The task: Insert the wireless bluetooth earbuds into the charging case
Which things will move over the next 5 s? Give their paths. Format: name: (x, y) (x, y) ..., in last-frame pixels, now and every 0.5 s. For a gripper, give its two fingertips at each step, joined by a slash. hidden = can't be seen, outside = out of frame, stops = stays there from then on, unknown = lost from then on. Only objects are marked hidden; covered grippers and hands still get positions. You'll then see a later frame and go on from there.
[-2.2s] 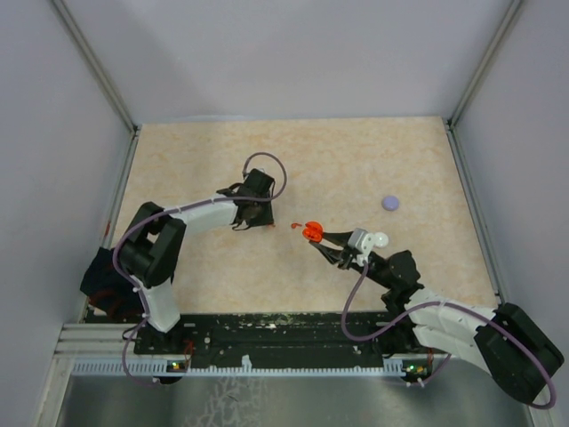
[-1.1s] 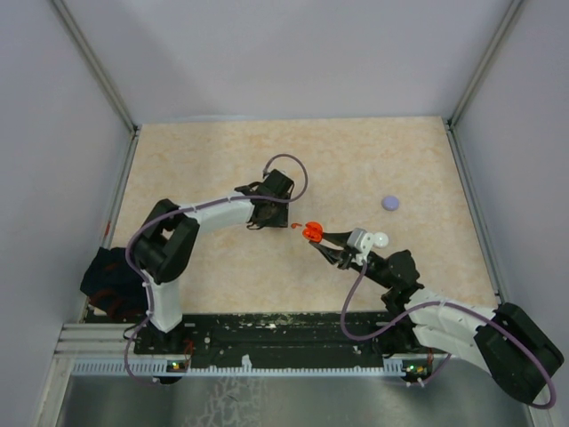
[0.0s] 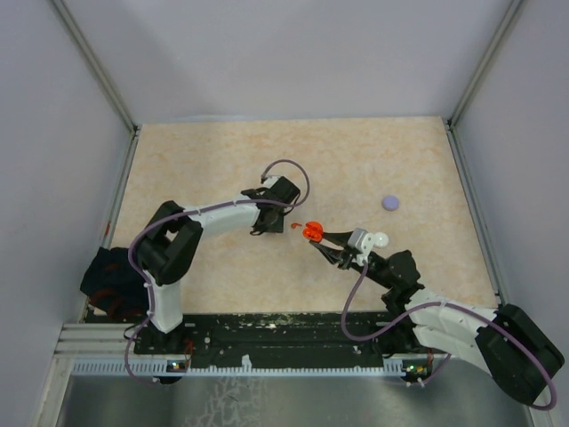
robot's left gripper: (263, 228)/(274, 229) (266, 228)/(273, 229) (268, 228)/(272, 228) (268, 222)/(271, 222) (283, 212)/(286, 213) (297, 215)/(300, 217) (315, 219)/(317, 222) (320, 221)/(322, 224) (320, 222)/(322, 225) (321, 226)/(323, 229) (321, 230)/(326, 235)

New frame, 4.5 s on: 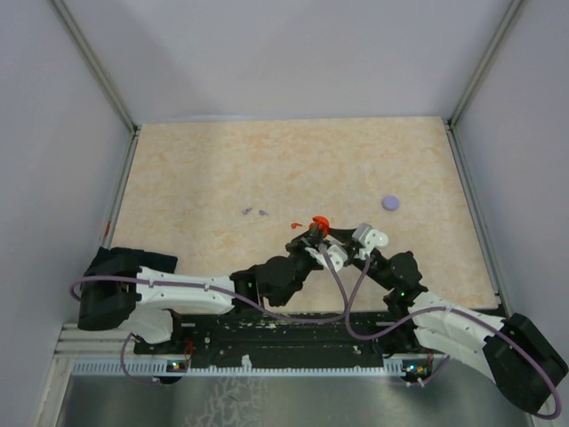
red charging case: (320, 225) (321, 226) (322, 226) (322, 225) (320, 226) (321, 226) (321, 226) (324, 224) (331, 217) (336, 214) (336, 214)
robot's left gripper: (321, 226)/(323, 229) (321, 230)/(326, 235) (318, 226)/(330, 239) (312, 226)/(328, 243) (303, 222)/(313, 233) (309, 224)/(319, 234) (311, 223)/(321, 233) (301, 218)/(314, 229) (281, 214)/(294, 218) (284, 220)/(295, 223) (286, 223)/(296, 226)
robot's right gripper: (316, 233)/(321, 227) (318, 232)/(322, 226) (318, 233)/(322, 228) (318, 232)/(323, 226) (318, 233)/(322, 227) (317, 233)/(322, 228) (317, 234)/(321, 228) (319, 231)/(323, 226) (330, 223)/(335, 218) stops

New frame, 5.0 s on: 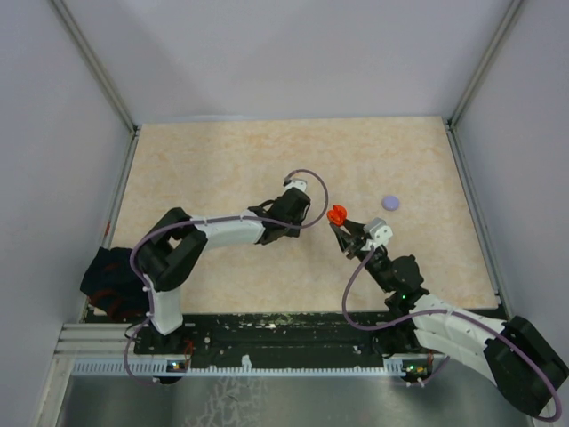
red charging case: (336, 214) (335, 215) (334, 216) (332, 217) (328, 221) (321, 227) (317, 232) (314, 234) stops
robot's left gripper: (286, 223)/(296, 226) (289, 224)/(297, 226) (291, 224)/(295, 225) (285, 225)/(288, 226) (275, 209)/(278, 210) (280, 209)/(282, 212) (295, 226)/(295, 229) (301, 230)/(300, 233) (304, 231)/(304, 234) (307, 235)/(306, 237) (309, 236)/(308, 239)
robot's right gripper: (332, 221)/(338, 217) (332, 221)/(337, 217) (331, 222)/(337, 217) (329, 223)/(335, 219) (325, 228)/(330, 223) (318, 235)/(323, 229) (313, 240)/(317, 234) (311, 241)/(315, 235) stops

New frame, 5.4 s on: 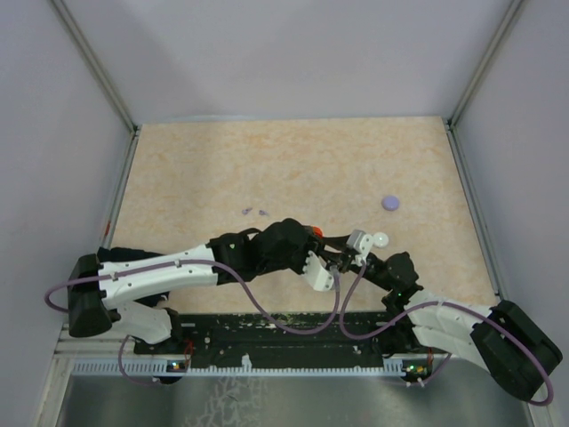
red charging case: (314, 236) (313, 236) (308, 235) (307, 234) (307, 237) (312, 235) (342, 240) (366, 249) stops
robot's left gripper: (312, 229)/(306, 246) (305, 210)/(307, 240) (304, 218)/(306, 251) (311, 230)/(310, 259) (311, 232)/(308, 262) (290, 202)/(302, 231) (232, 166)/(259, 177) (219, 163)/(249, 172) stops
robot's right gripper: (311, 243)/(314, 237) (311, 243)/(314, 237) (306, 241)/(309, 234) (304, 242)/(307, 235) (305, 241)/(309, 234) (310, 239)/(314, 235) (340, 244)/(345, 245) (363, 251)/(368, 254) (361, 248)/(378, 257) (374, 226)/(396, 234) (380, 199)/(403, 206)

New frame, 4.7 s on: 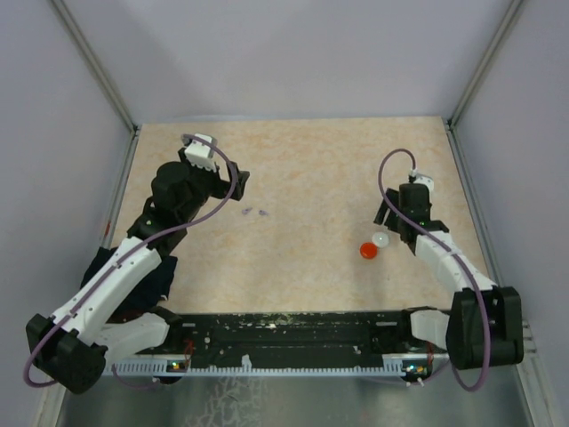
purple charging case: hidden hidden hidden hidden hidden (319, 200) hidden hidden hidden hidden (276, 204)
robot's left gripper: (217, 163)/(246, 171) (217, 163)/(247, 172) (218, 163)/(248, 173) (226, 166)/(254, 177) (248, 179)/(270, 191) (268, 192)/(282, 204) (282, 207)/(288, 213) (285, 211)/(288, 214) (287, 211)/(287, 211) (277, 202)/(278, 203) (271, 203)/(272, 204)
robot's right gripper: (380, 216)/(403, 224) (380, 198)/(403, 203) (381, 202)/(399, 206) (379, 202)/(393, 205) (341, 197)/(355, 191) (309, 213)/(317, 198) (294, 220)/(296, 202) (286, 225)/(286, 206) (287, 224)/(288, 201) (294, 227)/(305, 199) (284, 233)/(294, 212)

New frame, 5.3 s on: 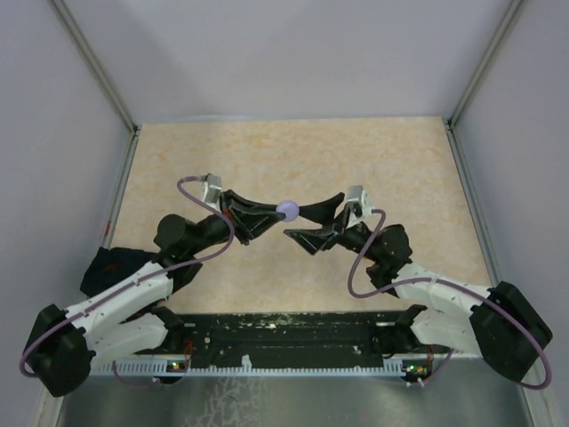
purple charging case: (287, 211) (290, 214) (291, 219) (292, 223) (290, 231) (288, 234) stops
robot's left gripper: (282, 209)/(283, 211) (286, 215)/(286, 217) (288, 220)/(288, 222) (287, 221)/(287, 227) (283, 209)/(289, 230) (289, 216)/(292, 237) (288, 231)/(288, 239) (286, 233)/(286, 236) (285, 229)/(285, 233) (285, 228)/(286, 232) (283, 222)/(285, 235)
robot's right gripper: (284, 229)/(291, 209) (286, 228)/(288, 215) (285, 230)/(286, 220) (286, 230)/(286, 224) (285, 240)/(285, 233) (283, 242)/(283, 236) (283, 244)/(283, 237) (283, 244)/(283, 231) (282, 241)/(282, 227) (282, 237)/(281, 230) (282, 239)/(282, 232)

